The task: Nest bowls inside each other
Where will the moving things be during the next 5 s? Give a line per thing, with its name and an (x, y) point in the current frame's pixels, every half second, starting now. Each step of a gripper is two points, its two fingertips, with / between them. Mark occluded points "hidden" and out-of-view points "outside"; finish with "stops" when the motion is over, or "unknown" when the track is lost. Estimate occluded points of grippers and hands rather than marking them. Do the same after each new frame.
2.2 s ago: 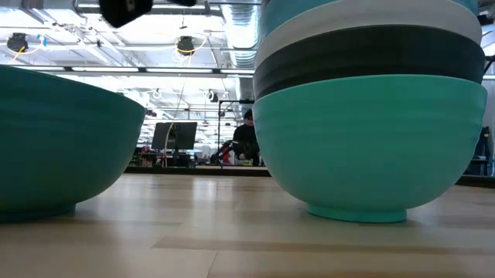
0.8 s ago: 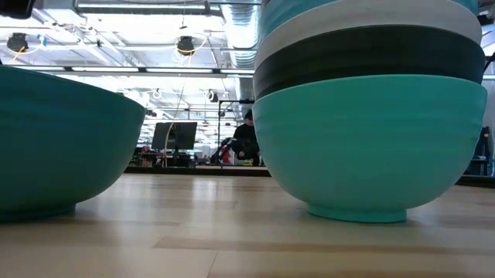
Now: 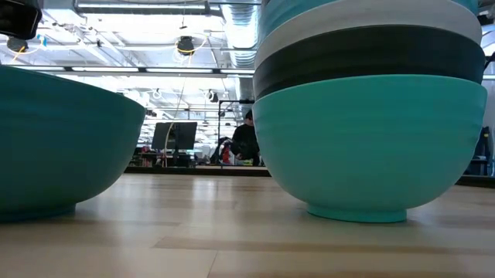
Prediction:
teal green bowl: (23, 139) (23, 139) (22, 139) (56, 90) hidden hidden hidden hidden hidden hidden hidden
mint green bowl: (368, 145) (368, 145) (368, 145) (368, 145) (368, 145) (368, 145) (368, 145) (368, 145) (368, 145) (360, 145) (398, 141)
dark grey bowl: (368, 102) (368, 102) (368, 102) (368, 102) (368, 102) (368, 102) (368, 102) (368, 102) (368, 102) (360, 103) (398, 92)
white bowl: (367, 74) (367, 74) (367, 74) (367, 74) (367, 74) (367, 74) (367, 74) (367, 74) (367, 74) (359, 76) (396, 62)
light blue bowl: (367, 46) (367, 46) (367, 46) (367, 46) (367, 46) (367, 46) (367, 46) (367, 46) (367, 46) (358, 48) (395, 32)
robot's left gripper: (9, 112)/(11, 108) (18, 119)/(24, 104) (10, 144)/(17, 133) (61, 136)/(61, 135) (175, 4)/(175, 4) outside outside outside (298, 33)/(298, 33) (280, 46)/(280, 46) (309, 64)/(310, 63)

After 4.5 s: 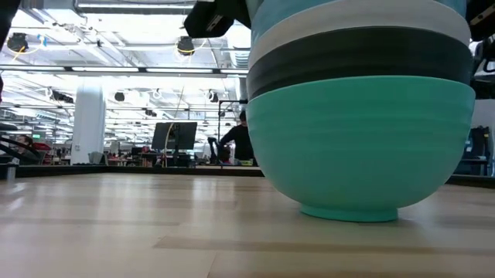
mint green bowl: (360, 145) (398, 141) (432, 137) (444, 137) stops
dark grey bowl: (360, 103) (398, 92) (431, 83) (443, 82) stops
white bowl: (359, 76) (396, 62) (429, 50) (441, 49) stops
light blue bowl: (358, 48) (395, 32) (428, 19) (439, 16) stops
robot's left gripper: (280, 46)/(280, 46) (309, 64)/(310, 63) (328, 56)/(340, 46) (331, 24)/(342, 13) outside outside outside outside outside (115, 24)/(115, 18) (113, 62)/(113, 57)
robot's right gripper: outside outside outside outside outside outside outside outside outside (415, 41)/(415, 43) (413, 63)/(413, 65)

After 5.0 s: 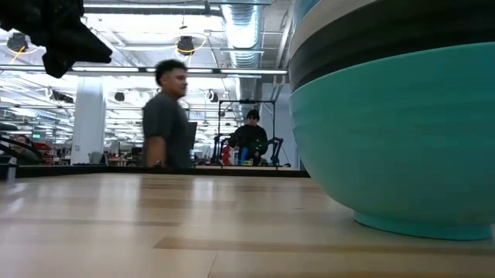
robot's left gripper: (113, 62)/(113, 57) (119, 71)/(119, 65) (120, 68)/(120, 62) (121, 83)/(122, 78) (126, 100)/(127, 95) stops
robot's right gripper: (413, 63)/(413, 65) (413, 64)/(413, 66) (412, 94)/(412, 96) (412, 100)/(412, 102) (412, 101)/(412, 102) (412, 101)/(412, 103) (424, 115)/(423, 117) stops

